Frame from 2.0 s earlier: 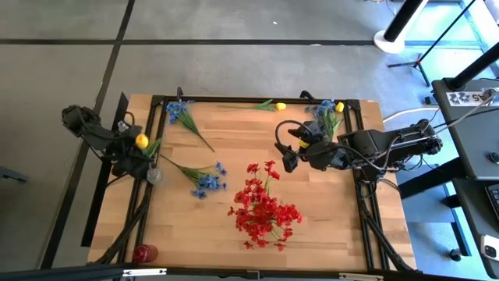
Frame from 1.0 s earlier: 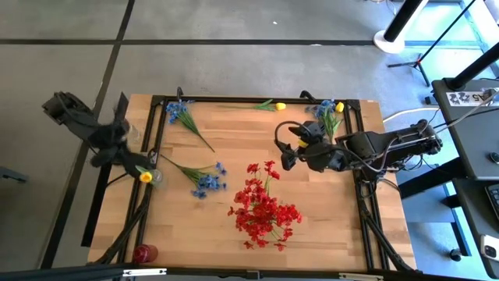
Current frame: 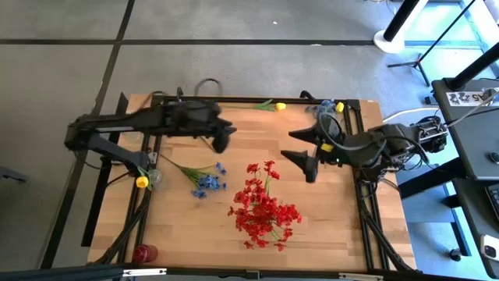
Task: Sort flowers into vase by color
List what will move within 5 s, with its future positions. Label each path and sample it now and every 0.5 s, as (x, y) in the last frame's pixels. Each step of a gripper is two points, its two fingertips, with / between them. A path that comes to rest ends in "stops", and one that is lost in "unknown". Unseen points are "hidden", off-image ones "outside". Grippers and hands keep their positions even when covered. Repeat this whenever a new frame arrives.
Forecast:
yellow tulip: (258, 106) (258, 106) (258, 106) (258, 113) (258, 121) (258, 128) (249, 132) (243, 132) (244, 126) (244, 120) (225, 121)
robot's left gripper: (232, 126)/(236, 131) (227, 106)/(231, 111) (223, 104)/(227, 108) (223, 106)/(226, 109) (223, 116)/(224, 116) (216, 155)/(216, 155) (226, 164)/(228, 165) (236, 140)/(241, 142) (243, 132)/(248, 133) (249, 131)/(249, 131) (228, 118)/(228, 118)
robot's right gripper: (281, 152)/(289, 135) (299, 170)/(305, 152) (301, 131)/(311, 120) (301, 112)/(313, 104) (304, 117)/(316, 108) (300, 143)/(310, 130) (301, 173)/(308, 158) (300, 166)/(308, 152) (296, 151)/(307, 140) (296, 145)/(307, 135) (292, 156)/(299, 141)

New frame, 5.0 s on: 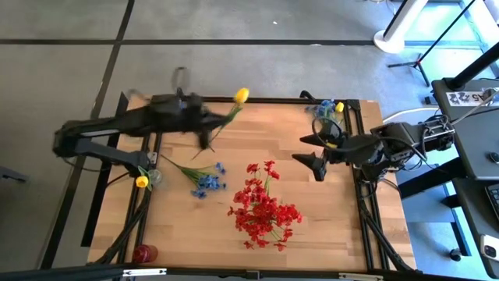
yellow tulip: (145, 178) (145, 178) (145, 178) (145, 178) (145, 178) (145, 178) (145, 178) (145, 178) (144, 178) (127, 185) (133, 187)
yellow tulip: (225, 121) (174, 140) (148, 145) (156, 150) (161, 152) (162, 151) (164, 148) (162, 152) (156, 155) (153, 157) (156, 162)
robot's left gripper: (228, 118)/(228, 118) (175, 144)/(174, 144) (149, 148)/(149, 148) (158, 153)/(158, 153) (164, 157)/(163, 157) (164, 152)/(164, 152) (167, 150)/(167, 151) (164, 157)/(164, 158) (152, 160)/(152, 160) (150, 163)/(149, 164) (146, 162)/(143, 166)
robot's right gripper: (292, 156)/(299, 141) (268, 185)/(274, 167) (256, 181)/(266, 167) (254, 174)/(266, 162) (254, 174)/(266, 162) (254, 179)/(265, 167) (254, 180)/(265, 168) (254, 180)/(265, 168) (254, 177)/(265, 166) stops

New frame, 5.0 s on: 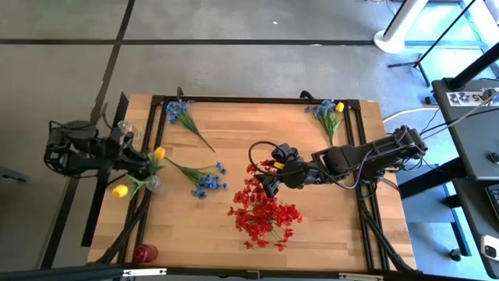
yellow tulip: (334, 127) (334, 127) (334, 127) (334, 127) (322, 130) (315, 132) (316, 131) (322, 127) (328, 124) (302, 113) (276, 109)
blue flower bunch: (325, 121) (325, 121) (325, 121) (325, 121) (315, 122) (309, 123) (309, 124) (309, 128) (309, 131) stops
robot's left gripper: (146, 162)/(143, 166) (122, 142)/(117, 148) (145, 129)/(142, 133) (149, 114)/(146, 117) (146, 104)/(144, 106) (147, 104)/(145, 106) (147, 103)/(146, 104) (150, 106)/(149, 107) (167, 120)/(165, 124) (172, 118)/(169, 124) (208, 97)/(209, 108)
robot's right gripper: (254, 175)/(265, 164) (250, 159)/(263, 148) (296, 113)/(314, 113) (315, 130)/(330, 132) (297, 131)/(310, 132) (311, 131)/(325, 136) (315, 133)/(320, 135) (329, 135)/(329, 135) (333, 129)/(333, 129) (300, 115)/(300, 115) (272, 110)/(272, 110)

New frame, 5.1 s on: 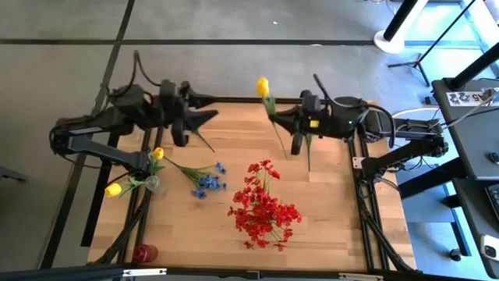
yellow tulip: (271, 109) (266, 116) (247, 110) (239, 100) (232, 104) (181, 114) (142, 132) (133, 154) (150, 164) (148, 166) (153, 168)
robot's left gripper: (217, 99)/(216, 111) (243, 109)/(241, 122) (244, 102)/(242, 115) (242, 96)/(241, 103) (239, 104)/(239, 104) (175, 110)/(174, 111) (142, 136)/(141, 137) (134, 153)/(134, 153) (153, 165)/(153, 165) (149, 166)/(148, 166) (154, 164)/(153, 165)
robot's right gripper: (269, 115)/(269, 115) (263, 123)/(263, 123) (244, 114)/(244, 114) (237, 105)/(237, 105) (235, 113)/(237, 105) (250, 134)/(251, 118) (253, 113)/(259, 103) (257, 102)/(266, 96) stops

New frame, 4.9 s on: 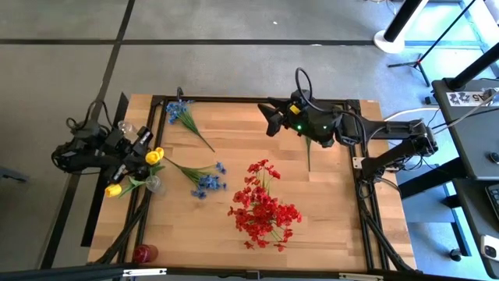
robot's left gripper: (153, 164)/(153, 165) (152, 168)/(151, 169) (155, 173)/(153, 175) (151, 166)/(148, 170) (130, 161)/(125, 166) (146, 129)/(145, 132) (178, 105)/(182, 107) (189, 104)/(198, 103) (185, 119)/(194, 117) (183, 121)/(192, 118) (191, 124)/(198, 122)
robot's right gripper: (258, 104)/(267, 99) (258, 105)/(267, 100) (257, 107)/(266, 102) (256, 110)/(264, 105) (256, 111)/(264, 106) (248, 112)/(257, 106) (258, 106)/(267, 97) (291, 106)/(299, 94) (293, 131)/(305, 114) (286, 134)/(298, 118) (286, 133)/(298, 118)

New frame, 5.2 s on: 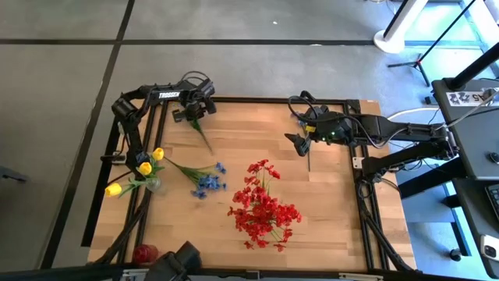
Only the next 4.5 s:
yellow tulip: (129, 186) (129, 186) (129, 186) (129, 186) (129, 186) (129, 186) (129, 186) (130, 182) (132, 179) (133, 176)
yellow tulip: (155, 163) (155, 163) (155, 163) (155, 163) (155, 163) (155, 163) (155, 163) (156, 164) (159, 163) (167, 160)
yellow tulip: (148, 174) (148, 174) (148, 174) hidden (148, 174) (148, 174) (148, 174) (149, 173) (152, 171) (159, 166)
blue flower bunch: (193, 120) (201, 117) (206, 112) (147, 155) (129, 232) (124, 256) (121, 265) (120, 257) (119, 252) (117, 253)
clear glass vase: (155, 185) (155, 185) (155, 185) (155, 185) (155, 185) (155, 185) (155, 185) (156, 185) (158, 184) (164, 179)
robot's left gripper: (196, 123)/(198, 122) (209, 115)/(209, 115) (211, 116)/(211, 116) (155, 169)/(154, 170) (133, 244)/(132, 244) (130, 273)/(129, 273) (129, 276)/(128, 276) (127, 267)/(126, 267) (122, 260)/(121, 260) (120, 261)/(119, 262)
robot's right gripper: (285, 134)/(297, 119) (281, 140)/(291, 123) (274, 138)/(279, 116) (263, 152)/(274, 128) (264, 165)/(278, 149) (262, 165)/(277, 150) (264, 162)/(279, 149) (265, 160)/(281, 148) (269, 153)/(286, 143) (259, 144)/(276, 135)

